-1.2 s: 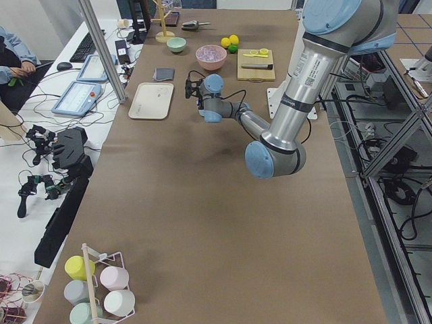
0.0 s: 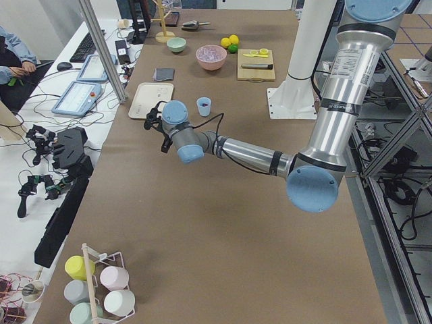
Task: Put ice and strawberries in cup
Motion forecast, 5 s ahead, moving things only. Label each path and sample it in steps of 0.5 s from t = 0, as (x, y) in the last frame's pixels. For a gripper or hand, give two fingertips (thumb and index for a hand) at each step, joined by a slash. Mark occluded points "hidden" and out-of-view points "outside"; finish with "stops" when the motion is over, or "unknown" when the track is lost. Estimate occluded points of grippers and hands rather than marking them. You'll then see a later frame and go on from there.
human hand on the left: (25, 70)/(28, 74) (25, 70)/(28, 74) (25, 71)/(28, 74) (26, 71)/(28, 74) (26, 71)/(28, 74) (26, 71)/(28, 74) outside outside outside outside (17, 76)/(20, 80)
robot's left gripper: (167, 148)/(175, 130) (151, 180)/(164, 162) (163, 221)/(174, 199) (179, 243)/(185, 218) (182, 250)/(187, 226) (184, 252)/(189, 227) (184, 250)/(189, 225) stops

